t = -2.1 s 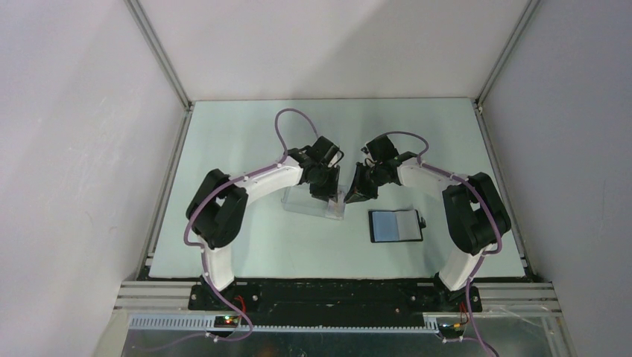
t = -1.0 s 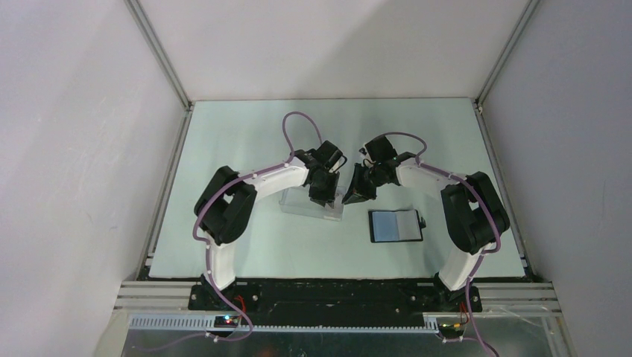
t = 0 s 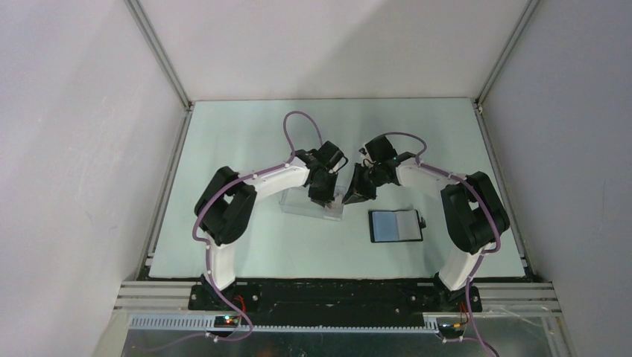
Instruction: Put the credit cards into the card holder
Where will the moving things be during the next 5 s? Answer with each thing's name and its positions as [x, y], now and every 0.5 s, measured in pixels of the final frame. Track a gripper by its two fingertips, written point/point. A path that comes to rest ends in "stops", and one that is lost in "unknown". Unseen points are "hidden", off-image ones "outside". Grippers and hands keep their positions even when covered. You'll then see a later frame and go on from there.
robot's left gripper: [326, 206]/[330, 206] [328, 203]/[329, 204] [329, 202]/[334, 202] [335, 198]/[341, 199] [335, 199]/[341, 199] [336, 199]/[341, 199] [333, 200]/[338, 200] [330, 202]/[332, 201] [332, 201]/[336, 201] [341, 201]/[344, 201] [339, 201]/[343, 199]

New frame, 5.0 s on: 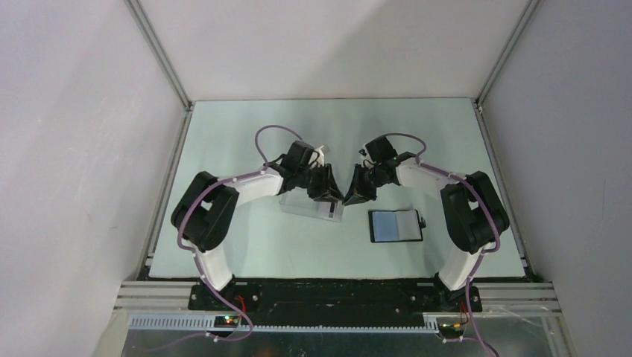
white credit card: [339, 202] [338, 202] [337, 201] [336, 198] [335, 188] [336, 184] [338, 184] [345, 185] [380, 193] [399, 212] [404, 213]
robot's left gripper: [339, 201]/[344, 199] [338, 201]/[343, 199] [331, 204]/[335, 203] [337, 206]/[337, 206] [334, 181]/[334, 181] [338, 187]/[338, 187] [339, 185]/[339, 185] [336, 189]/[339, 186] [347, 208]/[360, 204] [361, 224]/[373, 224] [360, 229]/[371, 229]
robot's right gripper: [344, 203]/[344, 203] [343, 203]/[343, 203] [343, 203]/[343, 203] [341, 202]/[345, 204] [340, 177]/[357, 183] [354, 183]/[361, 187] [343, 186]/[344, 187] [345, 186]/[345, 186] [388, 199]/[388, 199] [401, 213]/[401, 213] [406, 215]/[406, 215]

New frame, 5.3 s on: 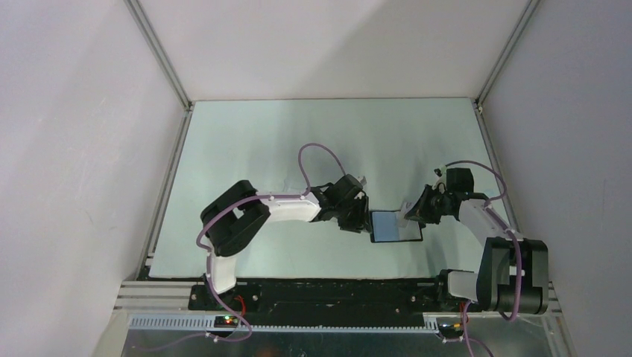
white credit card: [406, 214] [400, 217] [394, 221] [393, 222] [393, 222] [394, 221] [393, 221] [393, 223] stops
robot's right gripper: [407, 216]/[407, 216] [401, 217]/[401, 217] [395, 222]/[395, 222] [393, 225]/[393, 225] [393, 226]/[396, 228] [391, 218]/[397, 221] [394, 220]/[394, 220] [395, 224]/[395, 224] stops

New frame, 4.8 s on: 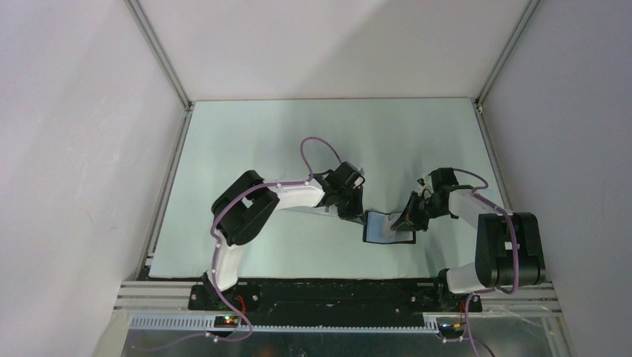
robot's right gripper: [392, 228]/[392, 228] [394, 230]/[394, 230] [391, 229]/[391, 229] [390, 229]/[392, 231] [387, 224]/[400, 230] [387, 226]/[403, 231] [380, 223]/[396, 229] stops

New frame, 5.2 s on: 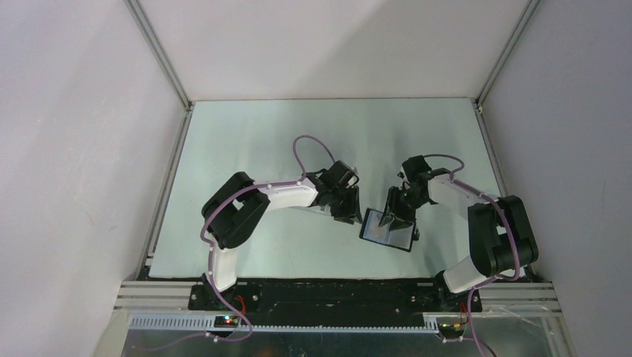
robot's left gripper: [354, 222]/[361, 221] [367, 217]/[371, 217] [367, 222]/[372, 221] [367, 223]/[372, 222] [367, 222]/[371, 221] [370, 224]/[375, 224] [368, 223]/[374, 223] [368, 224]/[372, 224] [372, 223]/[374, 223] [375, 223]/[377, 223] [392, 220]/[394, 219]

